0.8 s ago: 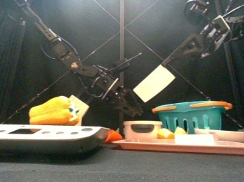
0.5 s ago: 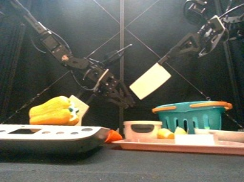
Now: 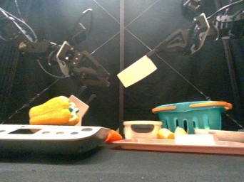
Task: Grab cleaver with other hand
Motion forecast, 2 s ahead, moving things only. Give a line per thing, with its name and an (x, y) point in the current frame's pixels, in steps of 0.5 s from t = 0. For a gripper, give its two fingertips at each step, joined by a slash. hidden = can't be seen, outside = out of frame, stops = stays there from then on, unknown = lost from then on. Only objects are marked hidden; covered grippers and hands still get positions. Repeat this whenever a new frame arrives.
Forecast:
white cleaver with black handle: (140, 69) (120, 56) (105, 59) (102, 57) (97, 57)
left gripper: (109, 76)/(109, 85) (93, 63)/(95, 75) (87, 63)/(88, 73) (87, 68)/(86, 71) (81, 66)/(79, 67)
right gripper: (156, 49)/(158, 51) (138, 36)/(140, 38) (124, 37)/(127, 39) (121, 35)/(123, 37) (120, 39)/(122, 42)

